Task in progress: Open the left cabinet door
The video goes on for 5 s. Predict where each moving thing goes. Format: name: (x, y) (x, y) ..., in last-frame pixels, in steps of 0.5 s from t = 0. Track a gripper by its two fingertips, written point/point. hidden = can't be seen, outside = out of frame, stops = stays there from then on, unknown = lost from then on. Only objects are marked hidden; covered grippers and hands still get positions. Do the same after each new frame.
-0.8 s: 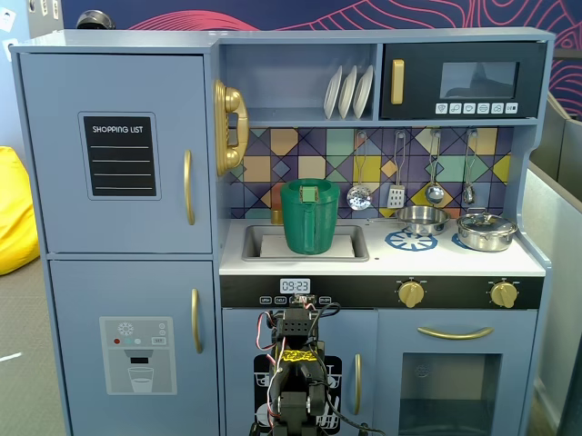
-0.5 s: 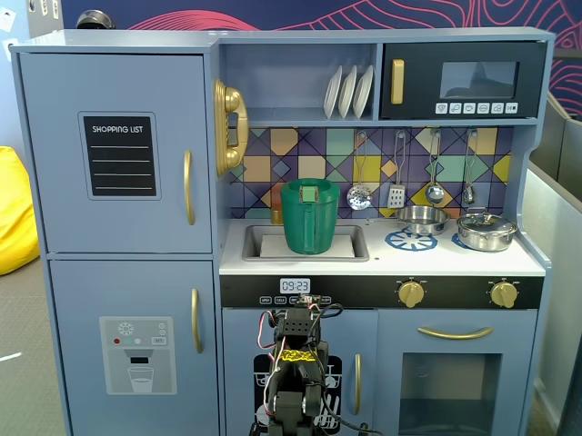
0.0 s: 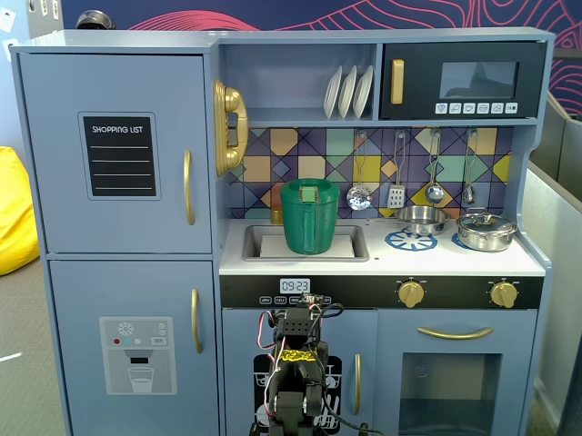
blue cabinet door with shopping list: (121, 156) (121, 156) (121, 156) (121, 156) (121, 156) (114, 161) (108, 165) (107, 165) (104, 167) (84, 174) (69, 178)
gripper: (310, 390)/(307, 390) (281, 327)/(276, 326) (237, 233)/(228, 234) (208, 201)/(199, 204) (196, 191)/(188, 194) (159, 196)/(153, 201) (160, 202)/(153, 208) (221, 186)/(215, 189) (191, 205)/(187, 208) (138, 224)/(134, 228) (163, 218)/(160, 221)

